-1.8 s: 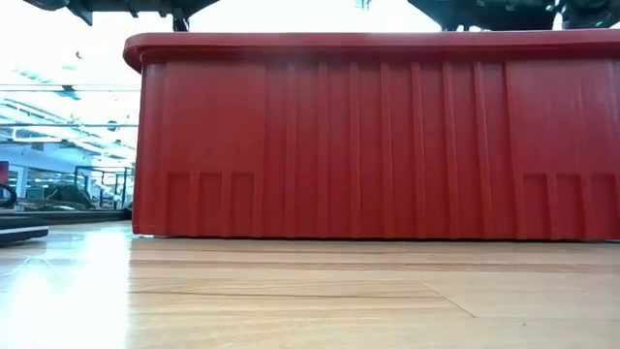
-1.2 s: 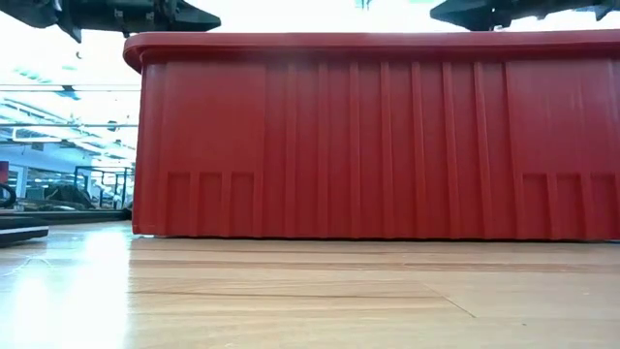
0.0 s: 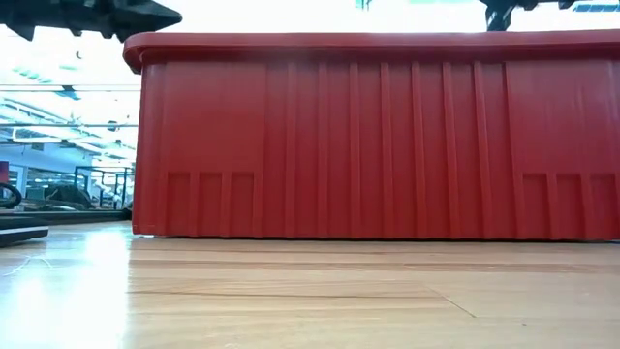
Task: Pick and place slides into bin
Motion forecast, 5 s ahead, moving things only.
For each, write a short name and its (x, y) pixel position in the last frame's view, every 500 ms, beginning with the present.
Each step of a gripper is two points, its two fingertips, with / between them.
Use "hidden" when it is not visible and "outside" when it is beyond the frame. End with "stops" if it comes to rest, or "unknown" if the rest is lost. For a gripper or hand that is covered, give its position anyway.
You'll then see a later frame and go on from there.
robot's left gripper: (180, 17)/(180, 17) (192, 21)/(192, 20) (193, 38)/(193, 37) (188, 49)/(188, 49) (187, 60)/(187, 59) outside (17, 4)/(17, 4) outside outside outside outside

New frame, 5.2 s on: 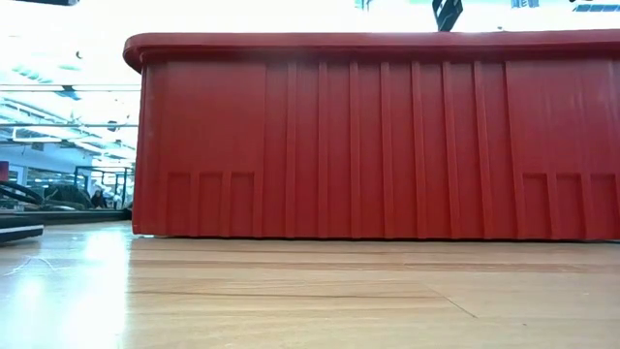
black slide sandal with white stripe: (11, 229) (11, 156) (19, 47) (91, 1) (171, 4) (252, 27) (297, 28) (327, 31) (326, 34) (332, 36) (337, 41)
robot's left gripper: outside outside outside outside outside (245, 15)/(245, 15) (291, 20)/(291, 20) (296, 20)/(296, 20) (297, 34)/(297, 34) (300, 36)/(300, 36) (305, 33)/(305, 33)
robot's right gripper: outside outside outside outside outside (383, 21)/(383, 21) (381, 28)/(382, 34) (354, 39)/(359, 38) (341, 41)/(344, 34) (341, 52)/(340, 43) (321, 58)/(322, 48)

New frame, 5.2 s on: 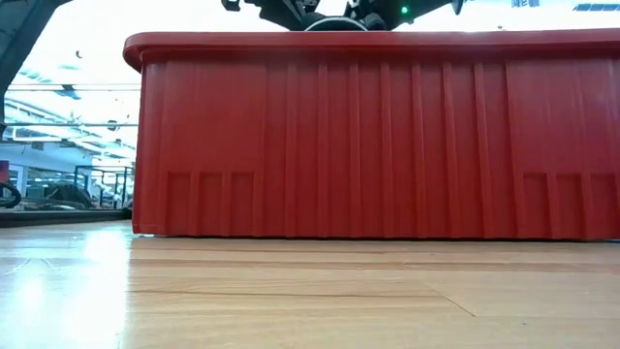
black slide sandal with white stripe: (335, 43) (333, 46) hidden (344, 58) hidden (329, 56) hidden hidden hidden hidden hidden
robot's left gripper: (304, 33)/(304, 33) (308, 38)/(307, 39) (278, 11)/(273, 9) outside outside (213, 10)/(213, 10) (211, 40)/(211, 40) (207, 38)/(207, 38) stops
robot's right gripper: (321, 53)/(321, 48) (338, 64)/(338, 64) (345, 79)/(345, 79) (340, 84)/(340, 84) (342, 85)/(342, 85) (341, 85)/(341, 85) (335, 129)/(335, 129) (343, 145)/(343, 145) (355, 175)/(355, 175) (362, 181)/(362, 181) (356, 178)/(355, 175)

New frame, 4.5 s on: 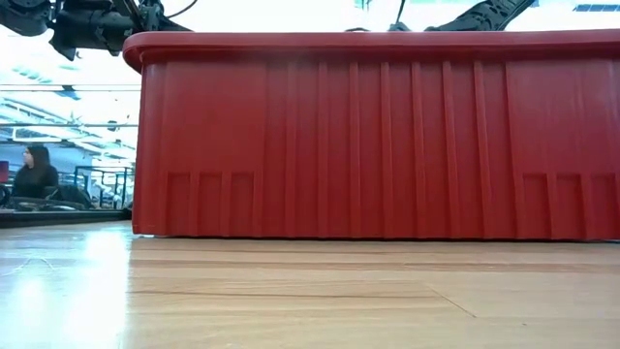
robot's left gripper: (204, 37)/(203, 36) (203, 37)/(202, 37) (201, 36)/(200, 34) (201, 36)/(201, 35) (201, 35)/(201, 35) (204, 38)/(203, 38) outside (54, 63)/(44, 53) outside outside outside
robot's right gripper: (362, 181)/(362, 181) (356, 178)/(355, 175) (368, 169)/(366, 166) (373, 156)/(372, 153) outside (400, 31)/(400, 31) (412, 21)/(412, 21) (411, 29)/(411, 29) (412, 24)/(412, 24) stops

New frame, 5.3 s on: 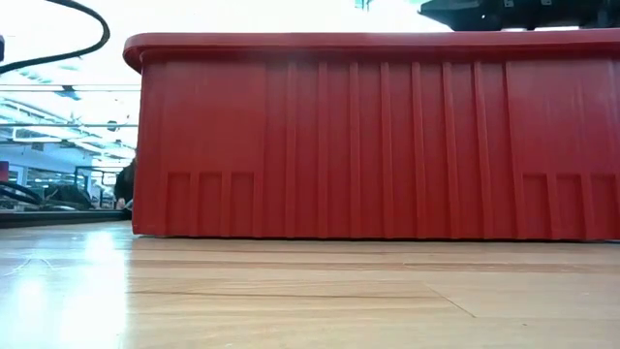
black slide sandal: hidden hidden hidden hidden hidden hidden (32, 10) hidden hidden (257, 18) (247, 41)
robot's left gripper: outside outside outside outside outside outside outside outside outside (263, 6)/(263, 6) (283, 74)/(283, 74)
robot's right gripper: (420, 19)/(420, 19) (420, 21)/(420, 21) (420, 20)/(420, 20) (420, 20)/(420, 20) (421, 18)/(421, 18) (421, 19)/(421, 19) (420, 18)/(420, 18) (419, 25)/(419, 25) (419, 27)/(419, 27) (419, 27)/(419, 27) (418, 34)/(418, 34)

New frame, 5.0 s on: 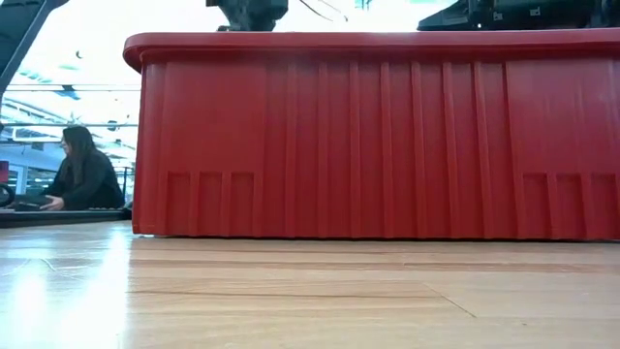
black slide sandal: (247, 41) (265, 47) hidden hidden hidden hidden hidden hidden hidden hidden hidden
robot's left gripper: (283, 74)/(283, 74) (264, 131)/(264, 131) (287, 147)/(287, 147) (314, 141)/(314, 141) (333, 136)/(327, 138) (323, 142)/(311, 142) (316, 146)/(304, 148) (313, 132)/(302, 136) (297, 16)/(291, 11) outside outside
robot's right gripper: (418, 34)/(418, 34) (417, 37)/(417, 37) (418, 35)/(418, 35) (418, 35)/(418, 35) (418, 43)/(418, 43) (418, 44)/(418, 44) (418, 43)/(418, 43) (418, 43)/(418, 43) (418, 48)/(418, 48) (422, 44)/(422, 44) (434, 28)/(434, 28)

